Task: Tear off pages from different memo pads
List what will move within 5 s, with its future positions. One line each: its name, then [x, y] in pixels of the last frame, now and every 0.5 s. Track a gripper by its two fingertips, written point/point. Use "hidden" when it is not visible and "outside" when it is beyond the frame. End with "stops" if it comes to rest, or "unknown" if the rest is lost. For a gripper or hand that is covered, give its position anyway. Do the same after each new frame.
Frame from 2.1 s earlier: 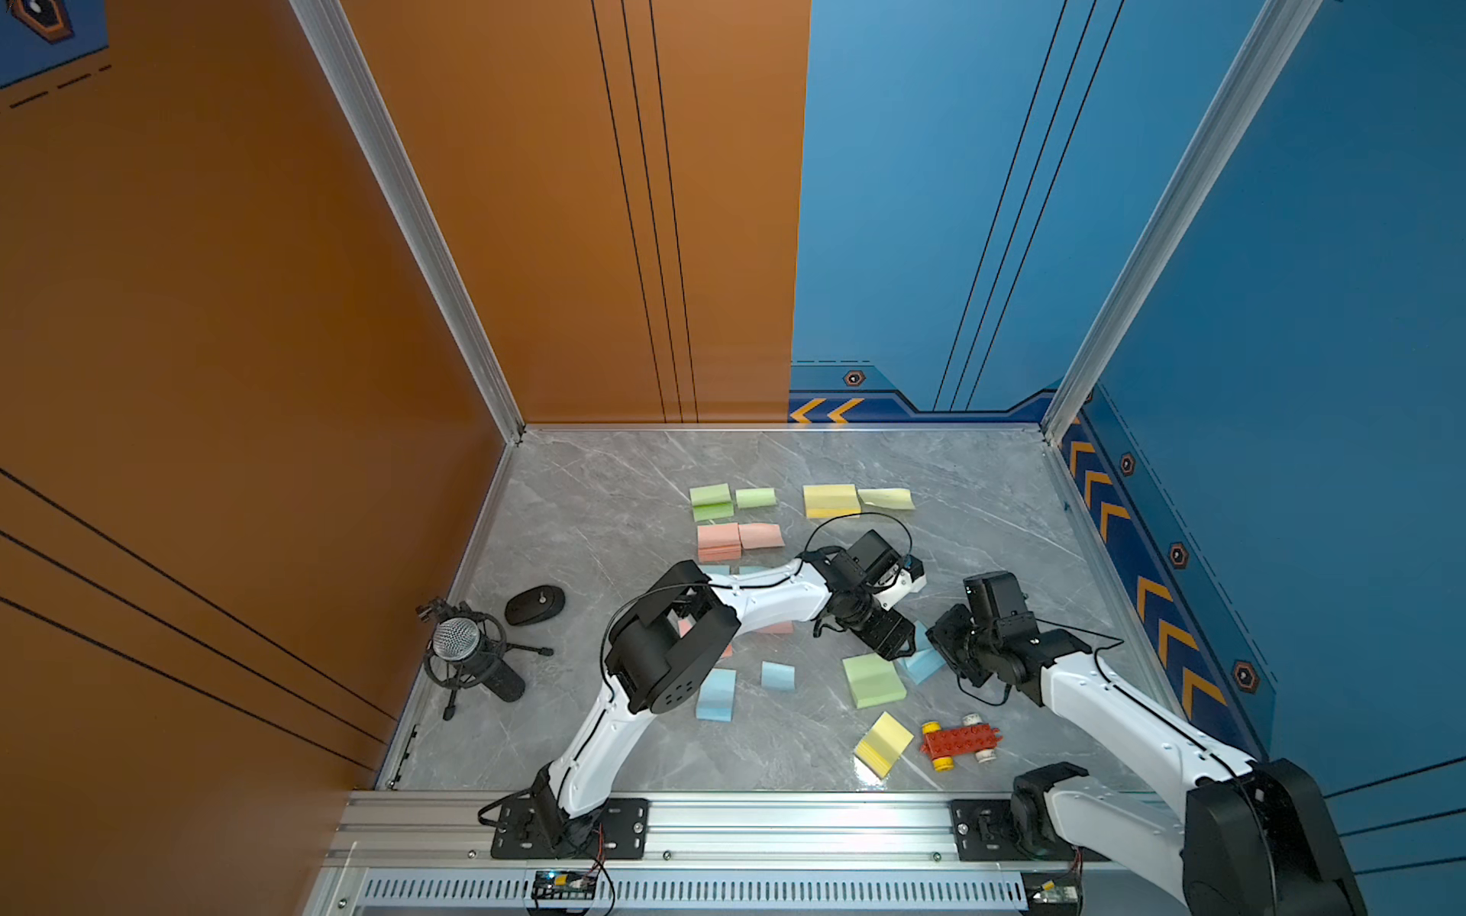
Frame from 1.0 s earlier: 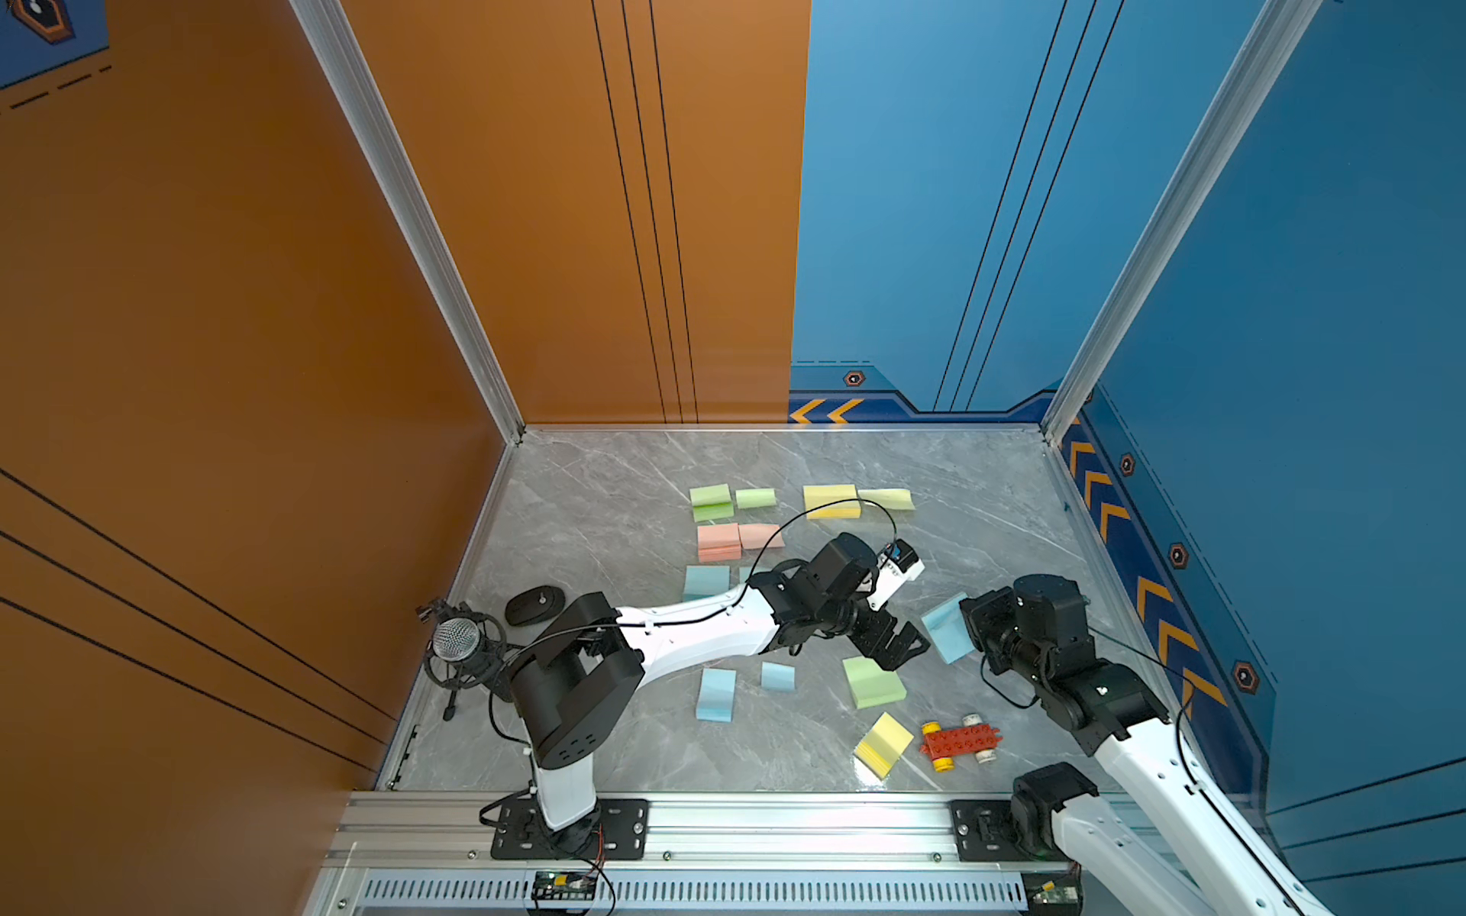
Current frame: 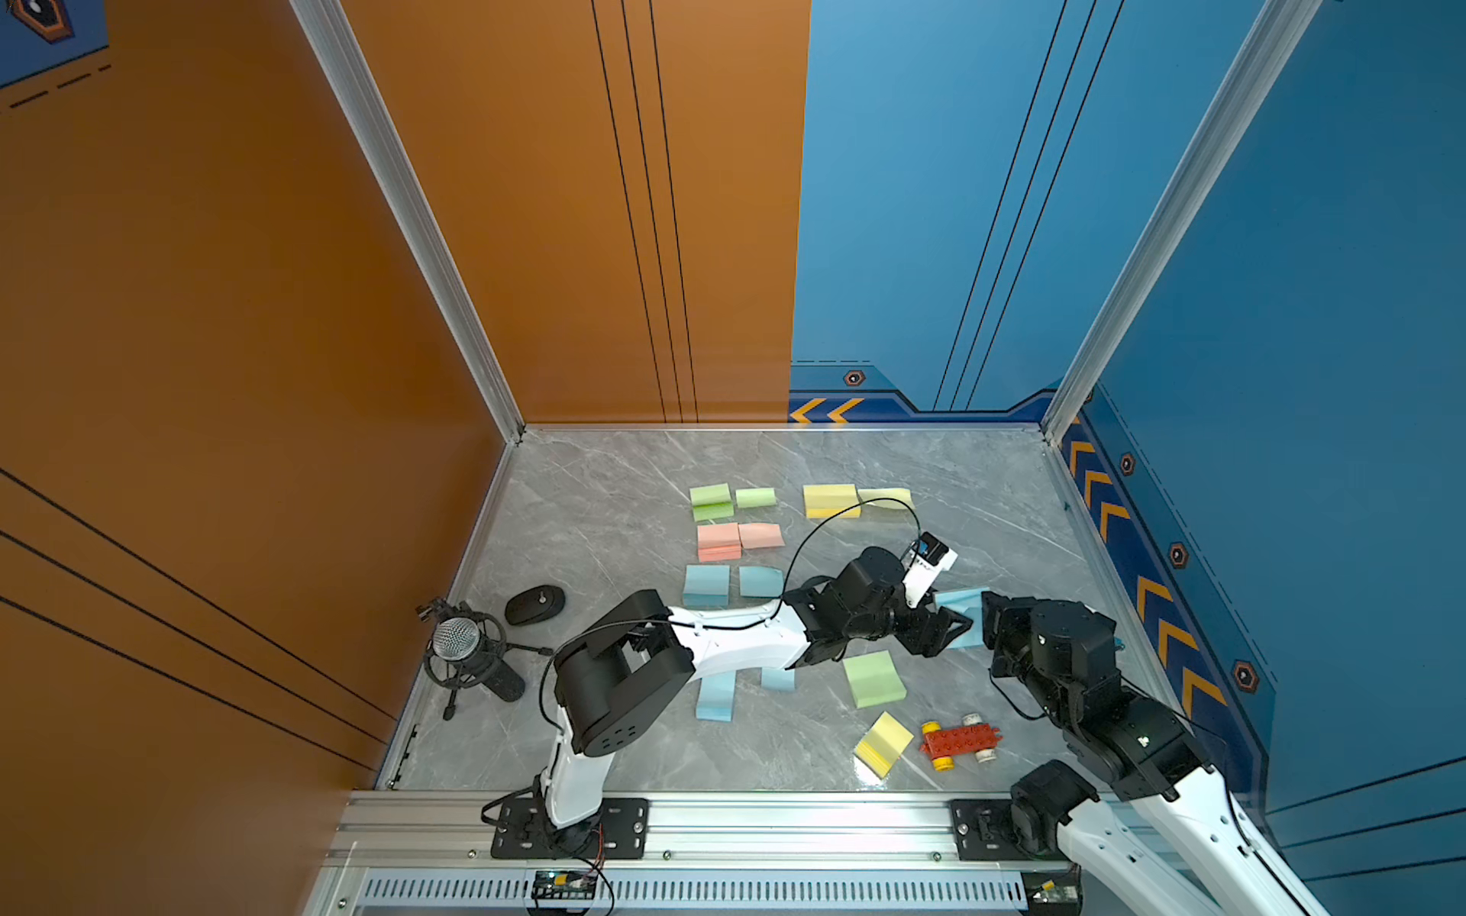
blue memo pad: [962, 616] [936, 610] [908, 604] [863, 594] [867, 613] [872, 623] [881, 621] [878, 611] [875, 602] [845, 587] [822, 581]
blue memo page: [962, 614] [938, 601] [912, 588] [864, 577] [869, 604] [874, 614] [884, 614] [884, 603] [896, 595] hidden hidden
robot's left gripper: [941, 597]/[971, 625] [963, 611]/[968, 616] [935, 621]/[940, 625] [846, 599]/[850, 601] [857, 623]/[861, 626] [867, 626]/[871, 629] [865, 623]/[877, 634] [869, 630]/[873, 633] [867, 619]/[871, 622] [830, 611]/[834, 613] [812, 605]/[817, 607]
robot's right gripper: [985, 594]/[985, 596] [999, 595]/[998, 596] [1016, 567]/[1024, 597] [904, 583]/[931, 557] [881, 618]/[887, 578] [878, 618]/[878, 610] [892, 601]/[893, 600] [895, 597]/[895, 596] [905, 580]/[906, 579] [901, 546]/[902, 545] [889, 536]/[889, 534]

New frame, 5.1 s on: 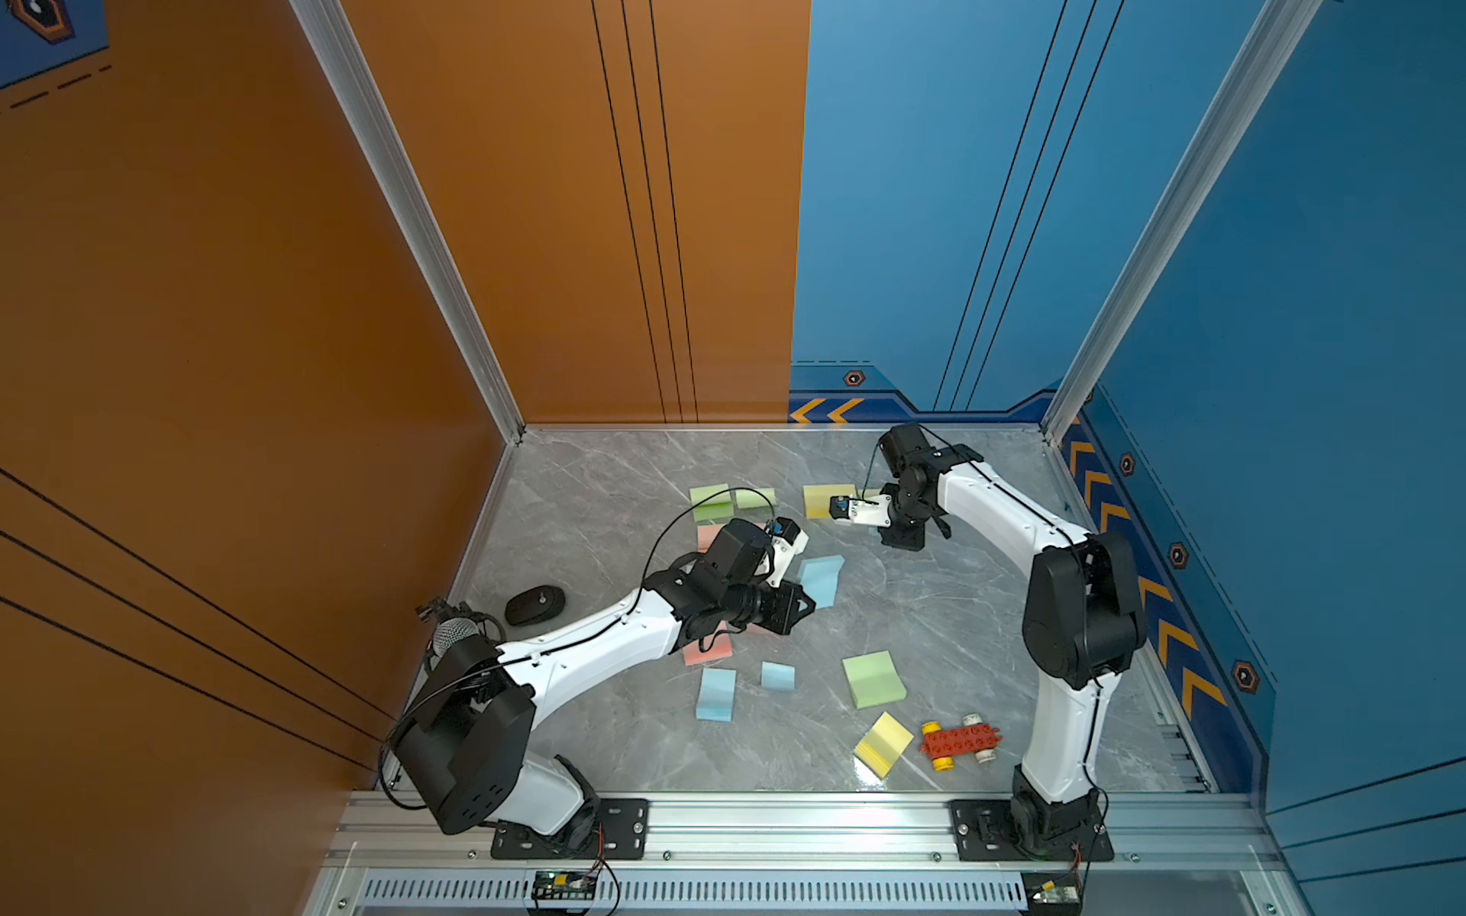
blue memo pad: [818, 579] [816, 577] [815, 578] [818, 572] [833, 551] [842, 545] stops
robot's left gripper: [809, 605]/[813, 607] [806, 600]/[811, 602] [805, 602]/[810, 604] [806, 597]/[811, 598] [832, 571]/[837, 571] [830, 567]/[851, 564] [815, 559]/[840, 559] [819, 566]/[852, 576] [844, 649]/[876, 693] stops
robot's right gripper: [887, 535]/[887, 534] [886, 554]/[887, 547] [893, 583]/[894, 565] [898, 581]/[902, 559] [953, 512]/[1019, 485] [984, 525]/[1056, 529] [956, 560]/[1023, 563] [904, 631]/[965, 631] [914, 640]/[976, 646] stops

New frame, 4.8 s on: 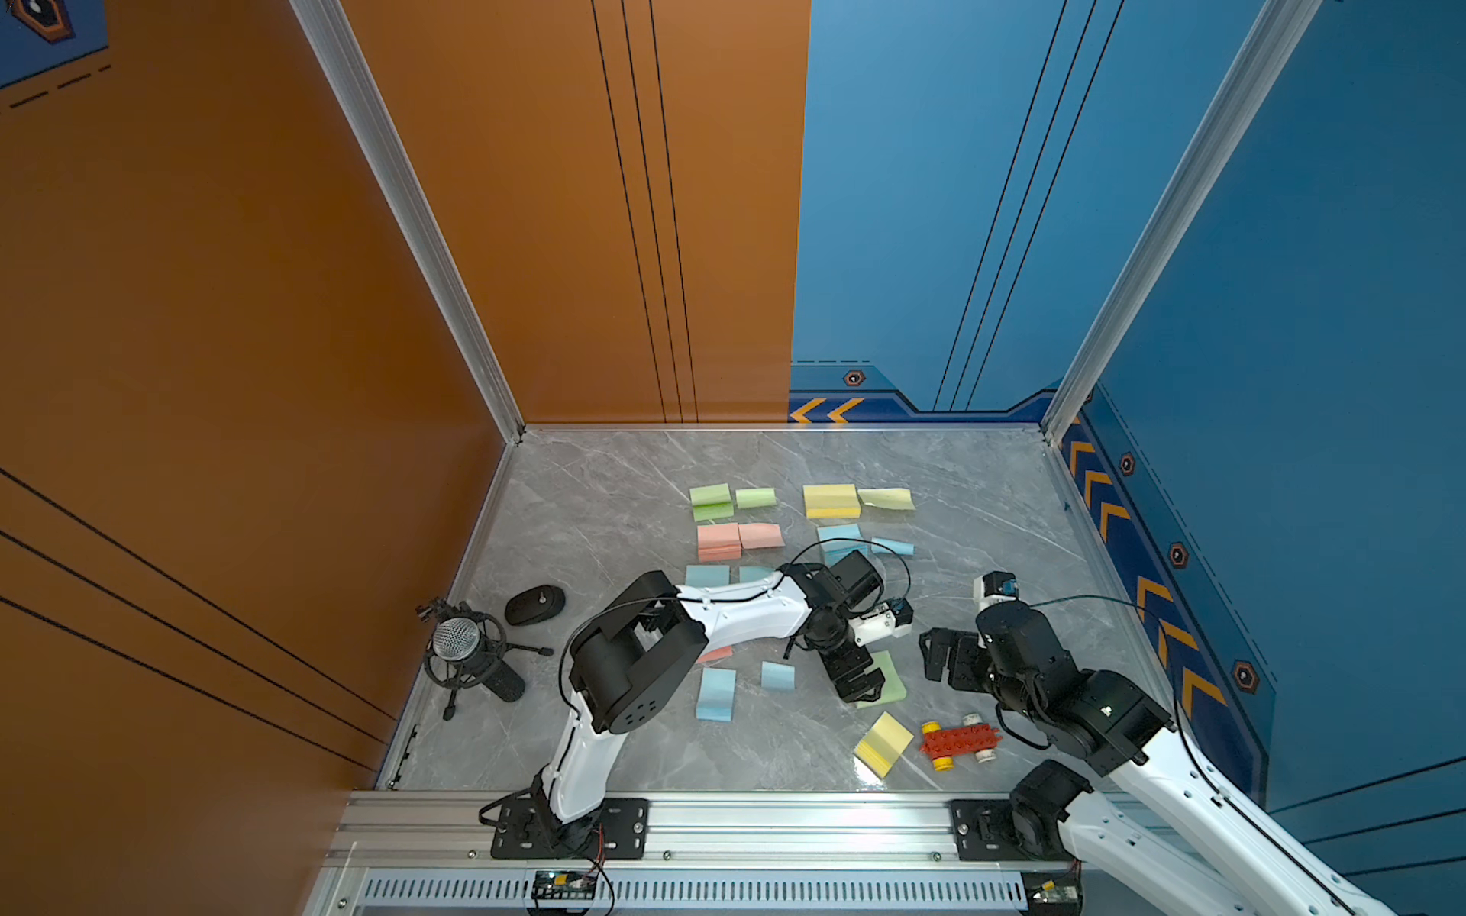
robot's left gripper: [853, 651]/[876, 699] [855, 650]/[877, 696] [854, 649]/[879, 696] [854, 649]/[878, 697] [855, 651]/[879, 700] [856, 651]/[879, 697] [856, 655]/[876, 694] [854, 654]/[870, 682] [851, 651]/[867, 679] [854, 651]/[870, 678] [847, 640]/[865, 666]
robot's right gripper: [922, 639]/[984, 646] [923, 641]/[985, 648] [923, 636]/[986, 643] [923, 637]/[986, 644] [923, 637]/[986, 643] [923, 636]/[986, 643] [923, 636]/[986, 643] [918, 628]/[979, 626] [915, 670]/[937, 624] [929, 709]/[925, 678] [901, 696]/[895, 675]

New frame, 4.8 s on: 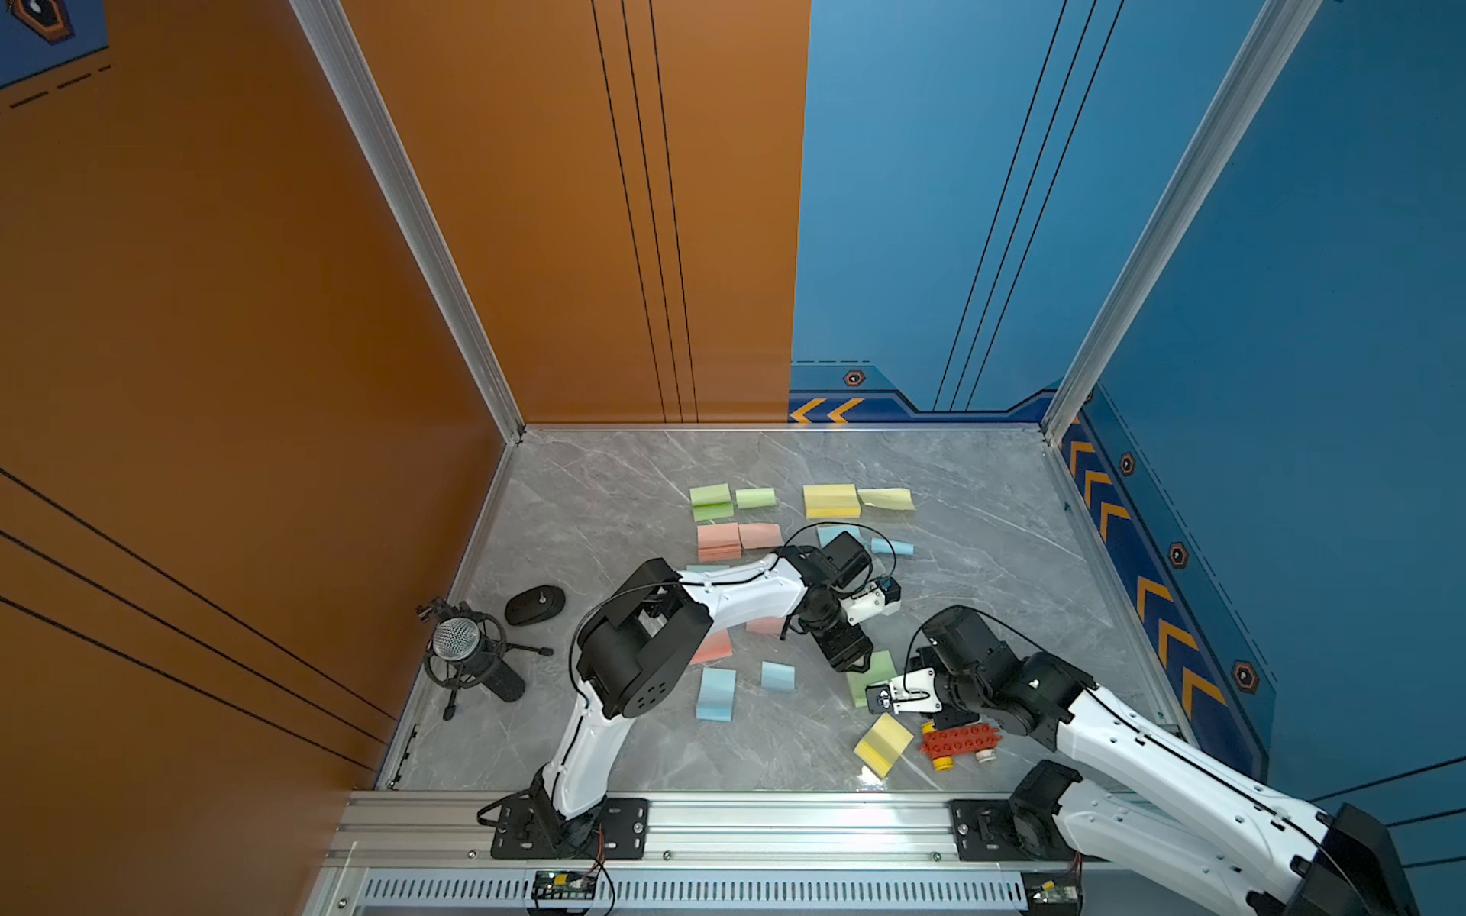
green memo pad: [873, 678] [871, 676] [871, 676] [871, 676] [871, 676] [871, 676] [871, 676] [871, 676] [871, 676] [878, 674] [891, 644]
green memo page: [873, 678] [871, 676] [871, 676] [871, 676] [871, 676] [871, 676] [871, 676] [871, 676] [871, 676] [878, 673] [891, 643]
robot's left gripper: [849, 643]/[866, 670] [847, 636]/[866, 663] [847, 635]/[865, 661] [844, 635]/[863, 661] [844, 635]/[863, 661] [844, 634]/[862, 660] [844, 634]/[862, 660] [843, 634]/[862, 660] [841, 632]/[861, 657] [840, 633]/[859, 658] [824, 583]/[852, 616]
robot's right gripper: [913, 692]/[908, 669] [899, 698]/[892, 677] [895, 691]/[888, 669] [895, 697]/[886, 675] [895, 697]/[885, 673] [896, 695]/[887, 671] [897, 692]/[888, 669] [892, 681]/[885, 658] [881, 687]/[874, 667] [875, 673]/[874, 672] [911, 629]/[910, 627]

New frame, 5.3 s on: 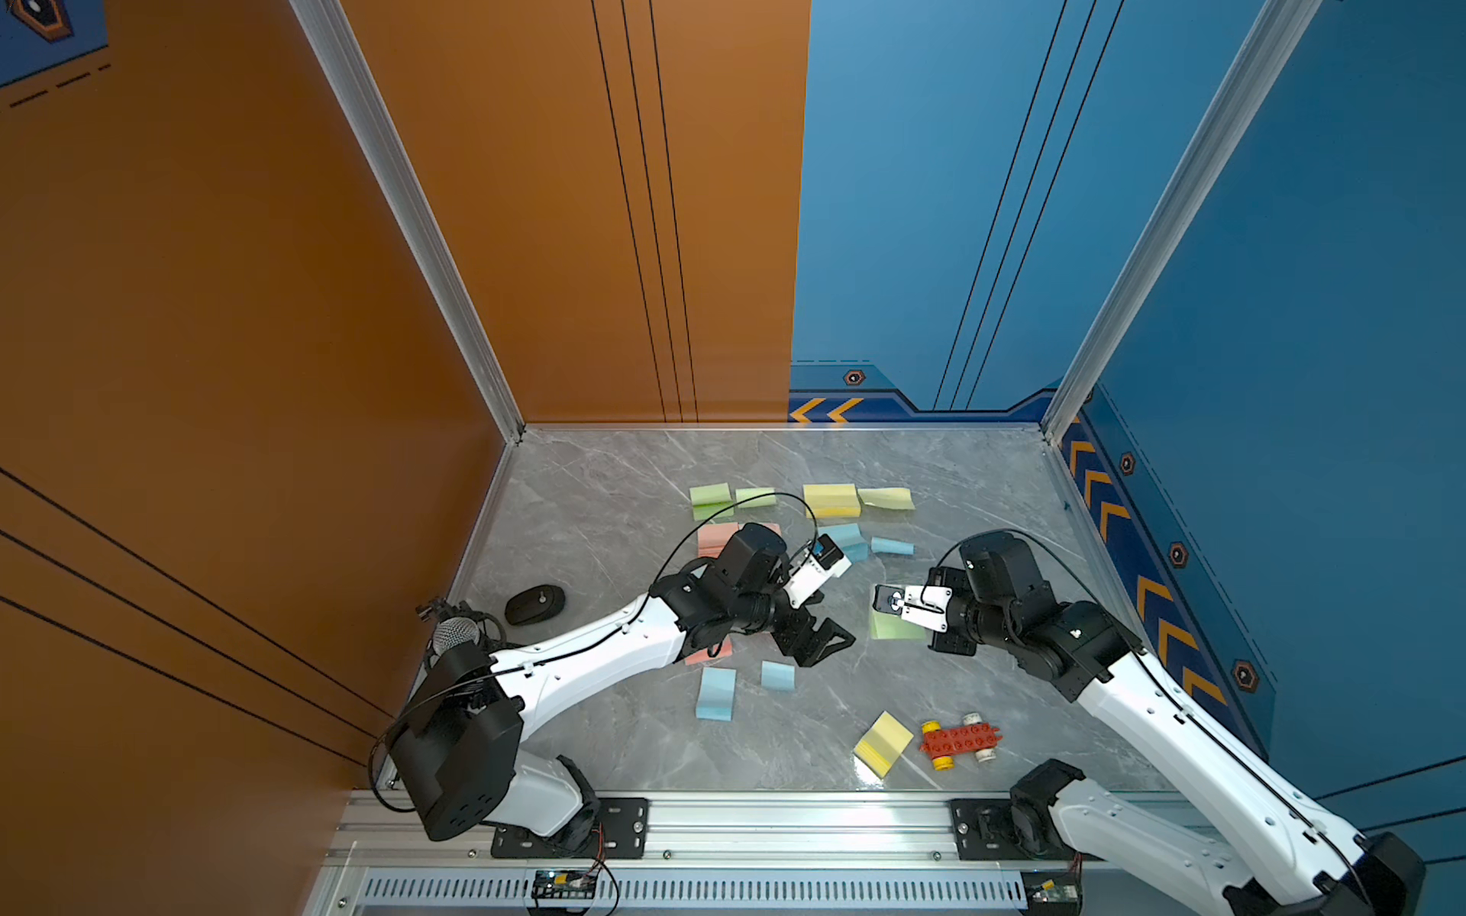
green memo pad: [896, 611] [883, 605] [874, 607] [836, 608] [794, 603] [783, 598] [786, 598] [791, 600] [796, 601] [817, 606] [840, 602]
green memo page: [896, 611] [884, 602] [890, 595] hidden hidden [894, 562] [896, 570] [898, 576] stops
robot's left gripper: [824, 600]/[853, 641] [860, 591]/[886, 628] [878, 613]/[881, 617] [822, 610]/[826, 614] [787, 604]/[791, 607] [782, 600]/[787, 603] [782, 600]/[787, 602] [782, 600]/[787, 602] [782, 603]/[787, 605] [834, 602]/[839, 604] [847, 602]/[852, 603]
robot's right gripper: [909, 601]/[909, 599] [905, 595]/[905, 593] [909, 592]/[910, 590] [916, 573]/[917, 571] [903, 538]/[903, 536] [903, 563]/[903, 562] [903, 575]/[902, 574] [909, 610]/[907, 599] [911, 615]/[906, 592] [946, 518]/[1006, 475] [967, 567]/[1026, 585]

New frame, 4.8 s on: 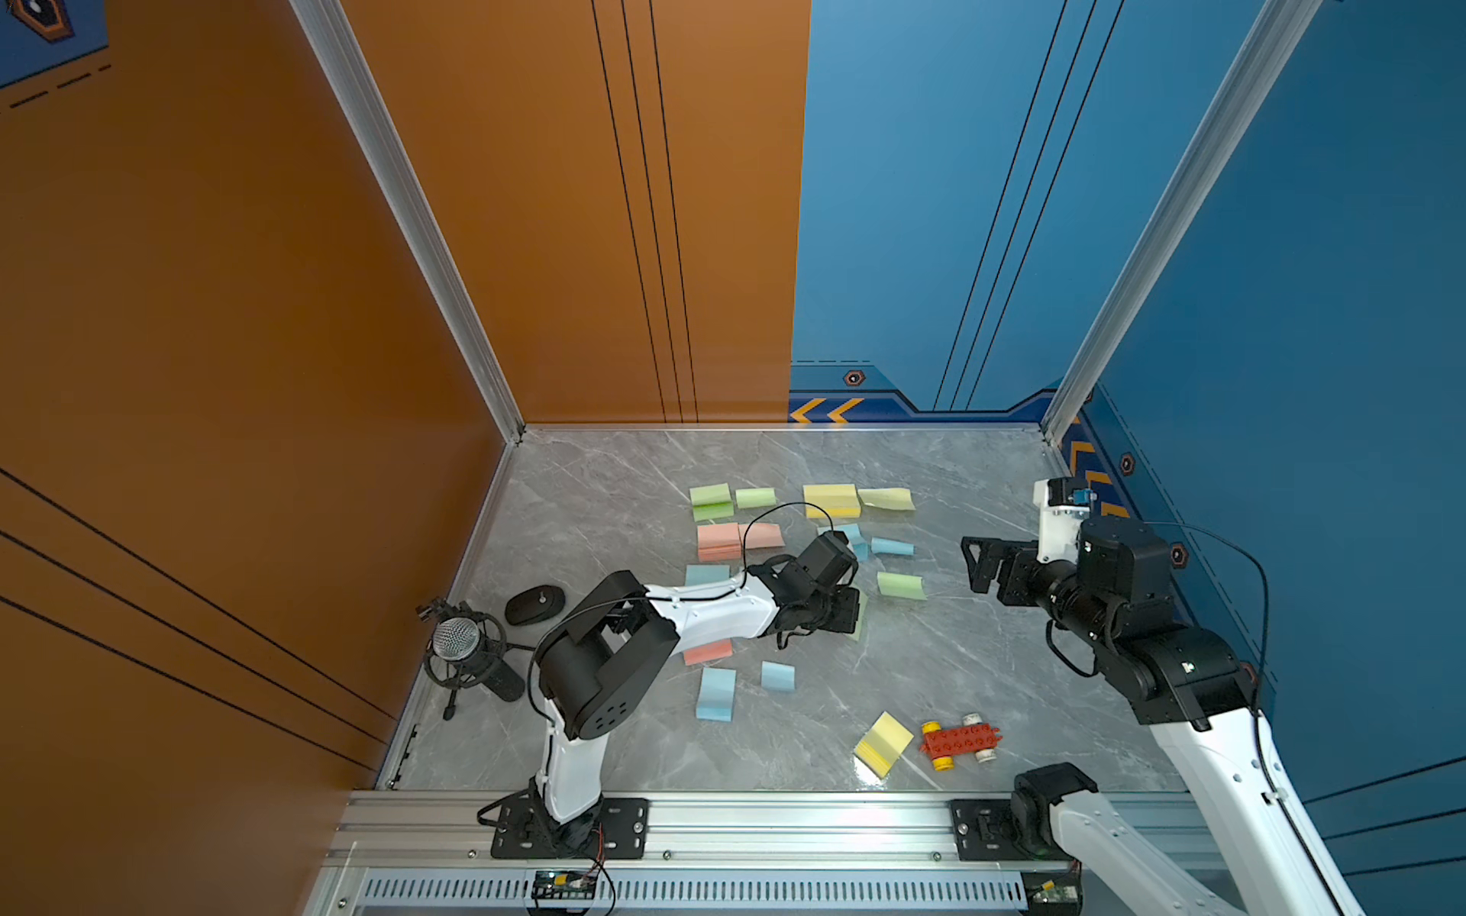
robot's left gripper: [849, 612]/[854, 612] [840, 587]/[844, 586] [808, 586]/[845, 585] [804, 614]/[842, 624] [787, 622]/[824, 637] [788, 629]/[825, 648] [790, 638]/[826, 657] [806, 658]/[845, 696] [845, 707]/[869, 757] stops
robot's right gripper: [965, 540]/[1031, 544] [966, 587]/[1022, 617] [933, 621]/[995, 639] [887, 691]/[936, 690] [856, 750]/[905, 751] [867, 731]/[915, 752] [856, 708]/[903, 737] [849, 658]/[892, 681] [932, 605]/[981, 627] [946, 621]/[997, 641] [946, 627]/[997, 648]

